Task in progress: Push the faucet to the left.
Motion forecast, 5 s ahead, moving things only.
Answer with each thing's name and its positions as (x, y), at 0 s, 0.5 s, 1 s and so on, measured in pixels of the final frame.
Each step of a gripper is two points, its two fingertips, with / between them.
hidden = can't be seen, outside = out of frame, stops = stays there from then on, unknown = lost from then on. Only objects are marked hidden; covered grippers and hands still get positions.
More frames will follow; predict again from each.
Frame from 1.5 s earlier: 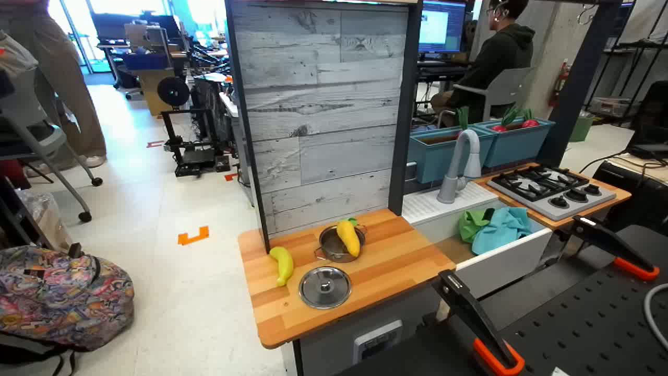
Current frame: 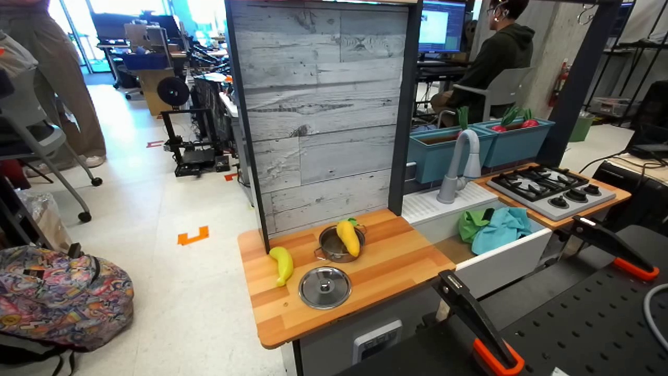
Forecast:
gripper: outside (534, 51)/(498, 48) (518, 106)/(484, 104) (516, 138)/(484, 137) (499, 149)/(466, 148) (480, 157)/(467, 156) (474, 158)/(471, 157) (464, 157)/(461, 156) (447, 153)/(445, 152) (445, 151)/(441, 150) (448, 149)/(422, 139)

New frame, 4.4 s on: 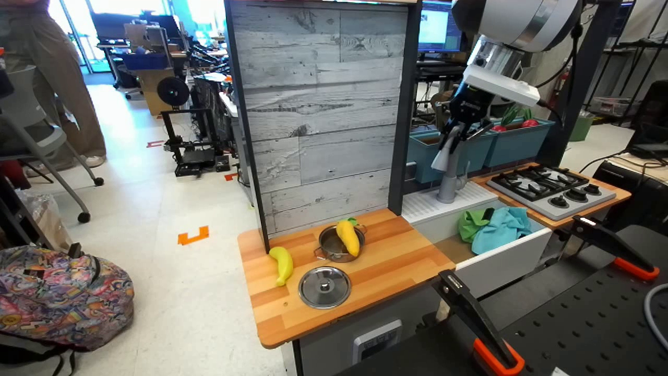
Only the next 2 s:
gripper: (446, 152)/(443, 151) (447, 150)/(425, 142) (451, 146)/(418, 134) (467, 127)/(432, 114) (504, 110)/(468, 99)

